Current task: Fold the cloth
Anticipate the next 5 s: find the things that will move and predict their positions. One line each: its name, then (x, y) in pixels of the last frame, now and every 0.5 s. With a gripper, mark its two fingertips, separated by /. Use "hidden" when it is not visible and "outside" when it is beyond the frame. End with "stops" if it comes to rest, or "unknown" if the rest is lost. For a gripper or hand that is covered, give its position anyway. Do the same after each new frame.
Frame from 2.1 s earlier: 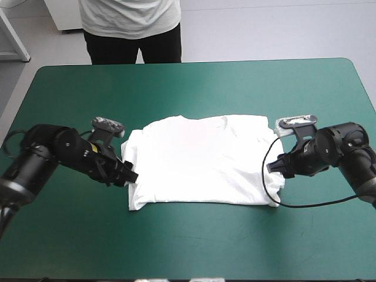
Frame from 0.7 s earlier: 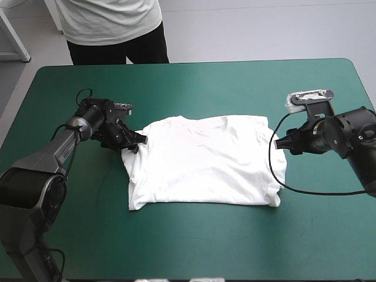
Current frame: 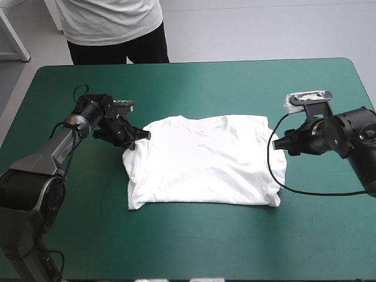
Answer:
left gripper: (132, 146)/(132, 150) (160, 145)/(161, 148) (160, 147)/(165, 153) (147, 130)/(157, 140) (134, 114)/(137, 122) (132, 116)/(133, 121) (132, 116)/(133, 121) (132, 116)/(133, 121) (132, 116)/(133, 121) (129, 128)/(128, 136) (120, 162)/(118, 177)
right gripper: (286, 132)/(291, 155) (283, 133)/(289, 156) (284, 133)/(289, 155) (281, 134)/(286, 155) (273, 141)/(275, 158) (272, 152)/(273, 164) (265, 160)/(267, 164) (250, 156)/(252, 160) (249, 148)/(248, 156) (264, 129)/(259, 146) (293, 119)/(295, 141)

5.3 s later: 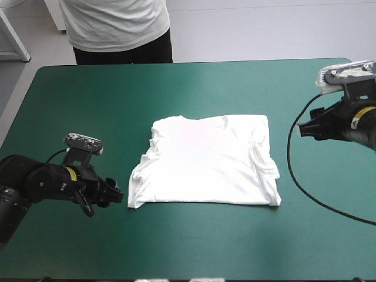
white T-shirt: (206, 162) (206, 162) (206, 161) (206, 161) (205, 163) (204, 164) (203, 166) (198, 149) (194, 141) stops
left gripper: (115, 182)/(112, 202) (134, 184)/(131, 203) (140, 187)/(139, 201) (137, 192)/(137, 196) (136, 193)/(135, 197) (134, 193)/(134, 197) (130, 193)/(130, 197) (131, 154)/(131, 158) (136, 130)/(135, 134) (138, 133)/(138, 137) (140, 136)/(140, 140)
right gripper: (311, 112)/(317, 138) (301, 146)/(308, 169) (297, 152)/(303, 175) (281, 173)/(286, 194) (277, 183)/(281, 197) (274, 192)/(276, 201) (272, 198)/(274, 202) (265, 153)/(266, 157) (262, 125)/(264, 129) (257, 127)/(258, 131) (252, 129)/(253, 133)

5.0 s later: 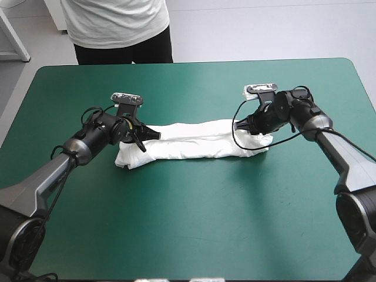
white T-shirt: (194, 142) (194, 141) (194, 141) (194, 141) (194, 141) (194, 141) (193, 140) (191, 138) (189, 134) (189, 131) (186, 131)
left gripper: (140, 136)/(140, 140) (135, 125)/(133, 144) (161, 129)/(159, 147) (181, 129)/(180, 139) (192, 131)/(192, 136) (192, 134)/(191, 139) (191, 137)/(190, 142) (190, 138)/(190, 143) (190, 139)/(189, 144) (189, 139)/(189, 144) (176, 128)/(180, 135)
right gripper: (251, 129)/(253, 133) (272, 108)/(277, 127) (316, 112)/(319, 136) (300, 110)/(301, 129) (285, 112)/(285, 128) (272, 119)/(273, 136) (261, 123)/(262, 139) (252, 117)/(253, 127) (245, 110)/(245, 115) (245, 106)/(245, 111) (239, 104)/(239, 109)

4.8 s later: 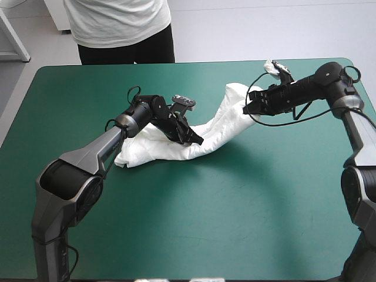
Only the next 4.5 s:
white T-shirt: (189, 132) (182, 131) (164, 134) (159, 142) (156, 147) (156, 147) (154, 148) (164, 144) (200, 130) (289, 140)
left gripper: (189, 139)/(188, 145) (151, 106)/(163, 117) (103, 80)/(109, 112) (88, 81)/(92, 116) (81, 83)/(83, 120) (88, 86)/(86, 122) (91, 85)/(89, 120) stops
right gripper: (245, 106)/(245, 111) (226, 102)/(226, 106) (171, 114)/(171, 119) (167, 118)/(169, 123) (176, 117)/(178, 123) (197, 114)/(197, 122) (190, 128)/(188, 138) (194, 138)/(195, 142) (229, 127)/(230, 131) (323, 145)/(323, 150)

